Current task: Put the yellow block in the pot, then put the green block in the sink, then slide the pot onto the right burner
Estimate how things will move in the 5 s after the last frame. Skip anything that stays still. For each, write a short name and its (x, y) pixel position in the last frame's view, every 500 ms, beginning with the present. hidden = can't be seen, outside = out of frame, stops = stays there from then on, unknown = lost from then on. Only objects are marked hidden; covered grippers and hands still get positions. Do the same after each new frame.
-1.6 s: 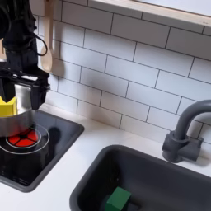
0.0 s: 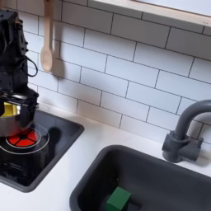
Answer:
silver pot: (6, 110) (4, 109) (2, 109) (0, 110) (1, 114) (7, 119) (14, 122) (19, 124) (22, 125) stops
yellow block: (7, 107) (5, 106) (4, 106) hidden (1, 113) (5, 116) (12, 119) (18, 120) (21, 121) stops
gripper: (14, 114) (11, 116) (11, 121) (12, 122) (18, 124) (34, 129) (43, 133) (48, 135) (50, 137) (53, 132) (55, 123)

